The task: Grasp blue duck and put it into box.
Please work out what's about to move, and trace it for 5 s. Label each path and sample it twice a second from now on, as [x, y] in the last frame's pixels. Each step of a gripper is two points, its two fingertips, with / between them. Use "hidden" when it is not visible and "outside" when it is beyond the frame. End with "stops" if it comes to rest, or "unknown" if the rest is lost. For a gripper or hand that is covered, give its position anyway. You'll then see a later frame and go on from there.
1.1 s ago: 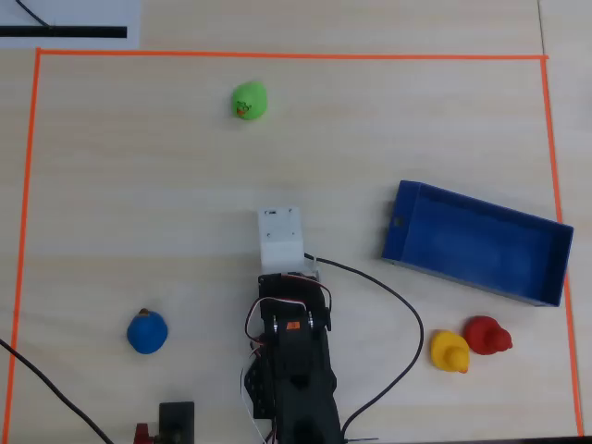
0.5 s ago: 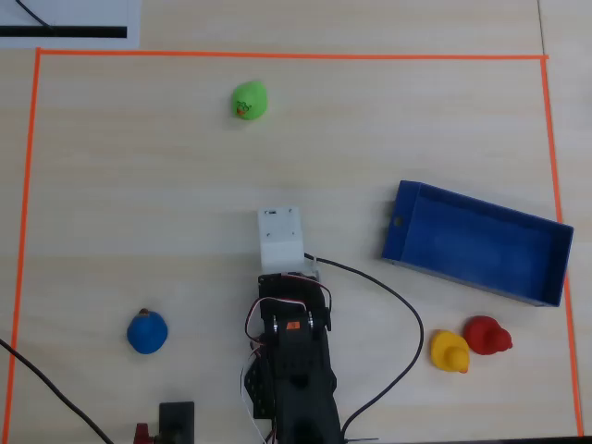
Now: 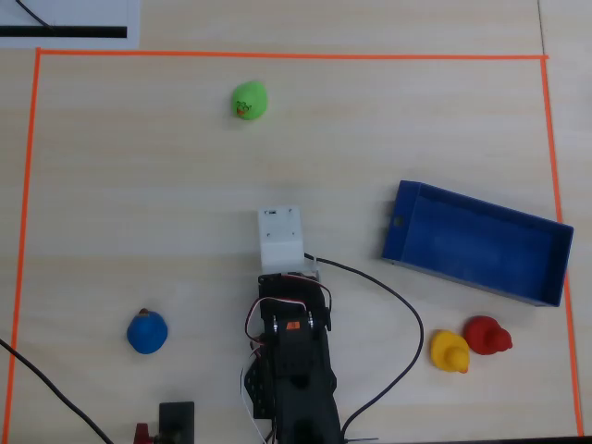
gripper: [287, 276]/[286, 276] [287, 276]/[286, 276] [287, 276]/[286, 276] [286, 276]/[285, 276] [231, 268]/[220, 271] [177, 291]/[142, 306] [177, 305]/[139, 318] [169, 324]/[129, 336] [180, 326]/[141, 336] [187, 322]/[176, 324] [221, 224]/[211, 224]

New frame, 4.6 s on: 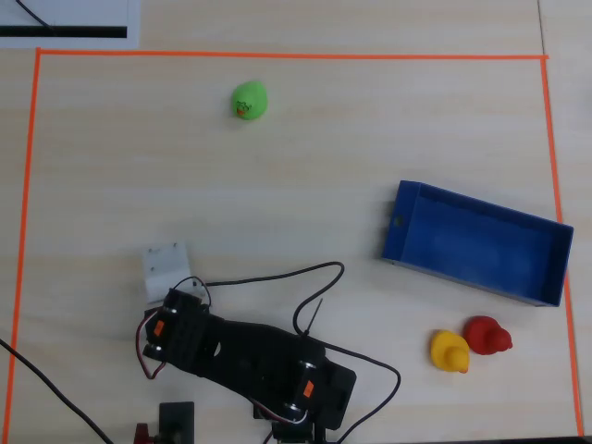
gripper: [197, 319]/[187, 321] [255, 185]/[245, 183] [453, 167]/[447, 160] [502, 247]/[497, 240] [492, 248]/[477, 231] [493, 226]/[487, 217] [293, 186]/[293, 186] [277, 254]/[277, 254] [288, 275]/[288, 275] stops

